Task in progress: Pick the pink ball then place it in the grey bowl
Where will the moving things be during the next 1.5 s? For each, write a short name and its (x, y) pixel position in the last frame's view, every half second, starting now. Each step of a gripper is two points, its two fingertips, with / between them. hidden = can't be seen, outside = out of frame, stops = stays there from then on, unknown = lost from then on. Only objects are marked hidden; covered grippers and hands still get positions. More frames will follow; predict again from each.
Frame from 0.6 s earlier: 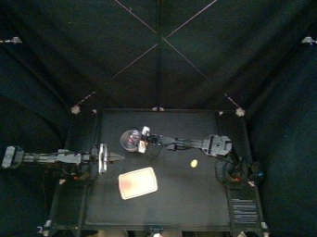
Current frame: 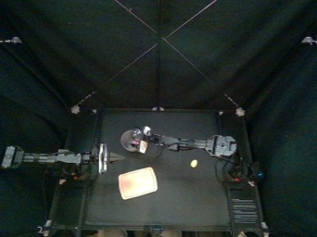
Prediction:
right gripper: (131, 144)/(135, 132) (150, 146)/(152, 135) (176, 156)/(177, 145) (187, 165)/(187, 152)

